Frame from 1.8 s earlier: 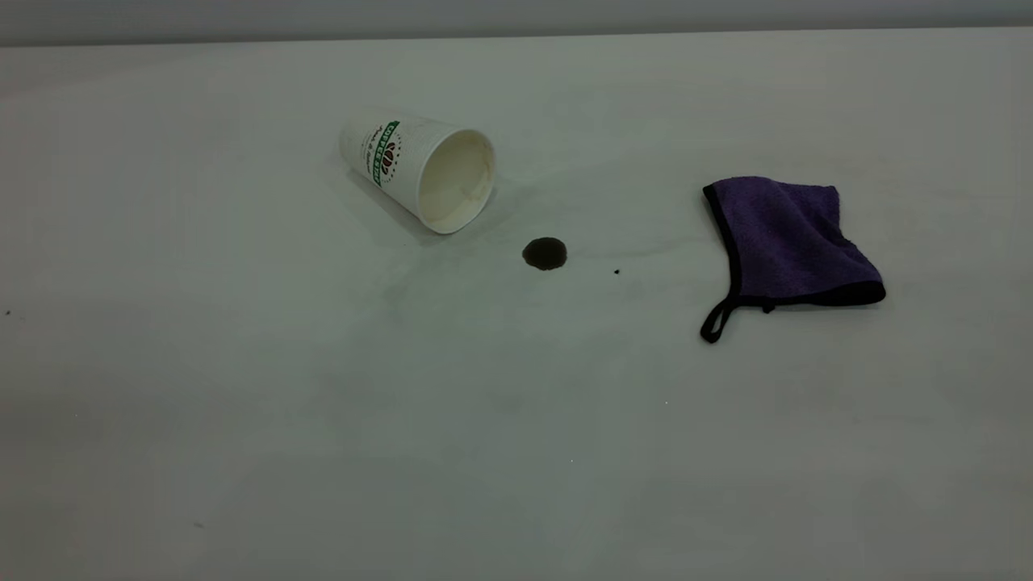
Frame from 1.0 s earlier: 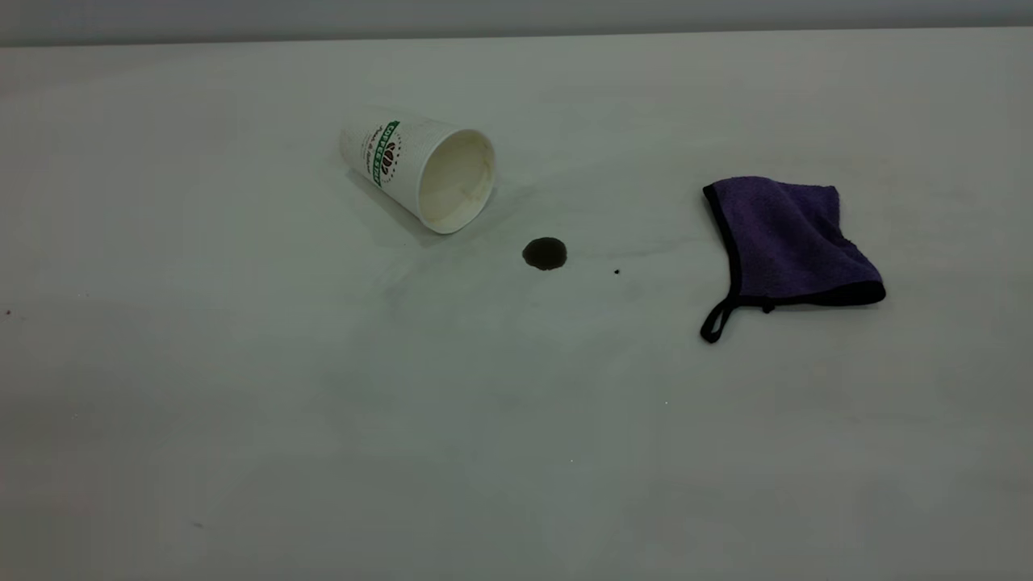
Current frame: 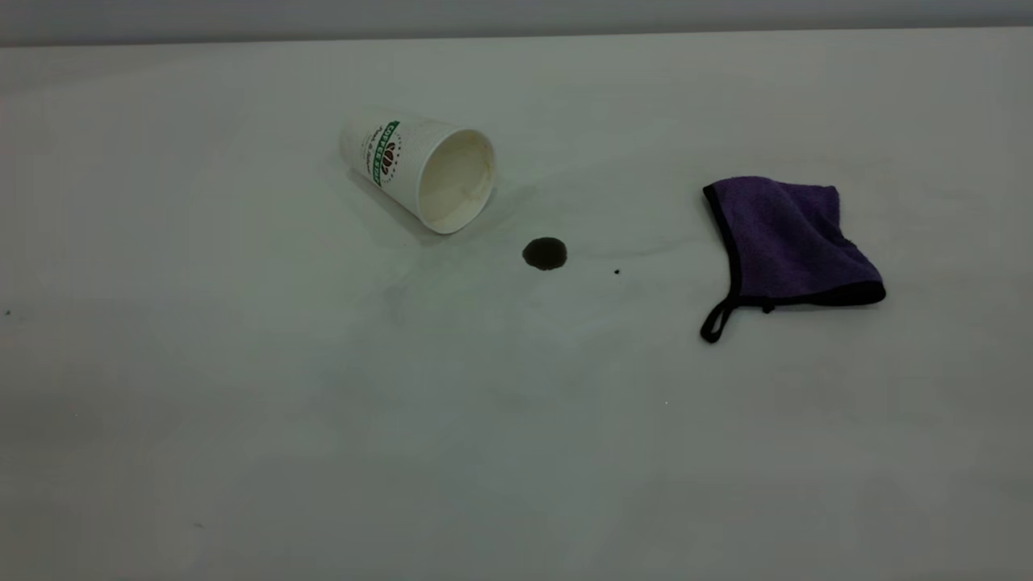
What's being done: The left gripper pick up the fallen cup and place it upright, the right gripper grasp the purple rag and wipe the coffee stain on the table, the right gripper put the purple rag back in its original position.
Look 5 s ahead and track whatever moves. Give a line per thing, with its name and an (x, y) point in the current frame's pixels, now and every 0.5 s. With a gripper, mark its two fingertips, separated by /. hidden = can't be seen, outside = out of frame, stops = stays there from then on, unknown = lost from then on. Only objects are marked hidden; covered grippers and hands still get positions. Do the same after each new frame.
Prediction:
white paper cup: (420, 169) (420, 169) (420, 169) (420, 169) (420, 169) (414, 167) (399, 143) (400, 89) (407, 63) (406, 94) (405, 119)
robot's left gripper: outside outside outside outside/(286, 17) (399, 77)/(455, 151) (446, 102)/(483, 170) (389, 97)/(399, 115) outside (373, 45)/(375, 45) (374, 100)/(386, 101) outside

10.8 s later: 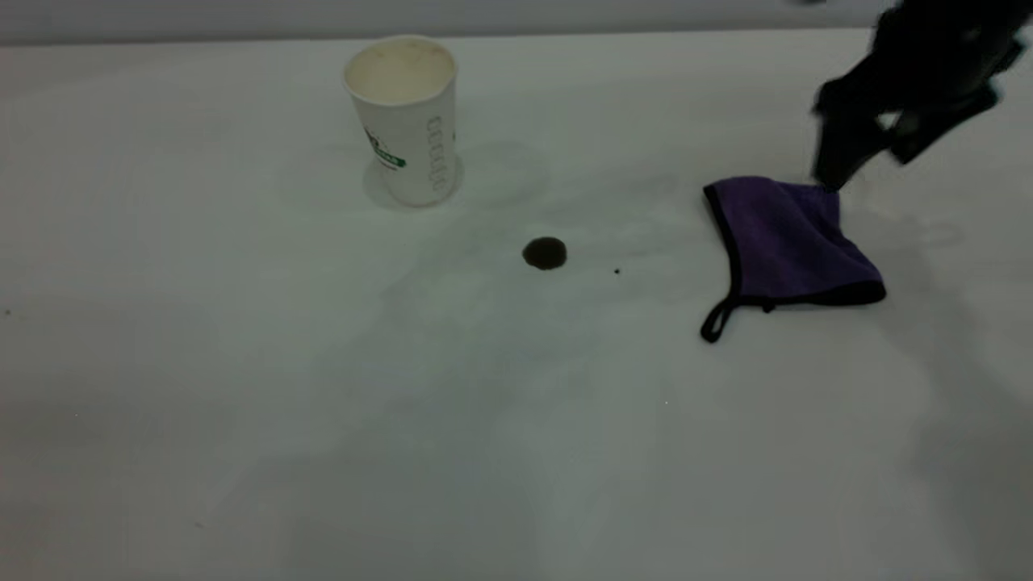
purple rag: (789, 247) (789, 247) (801, 239) (627, 243) (558, 280) (586, 292) (732, 216) (843, 216) stops
robot's right gripper: (830, 174)/(901, 146) (770, 229)/(829, 205) (796, 222)/(812, 217) (636, 216)/(642, 213) (527, 212)/(533, 209) (583, 263)/(589, 260) (741, 193)/(752, 189) (846, 170)/(921, 149) outside outside outside

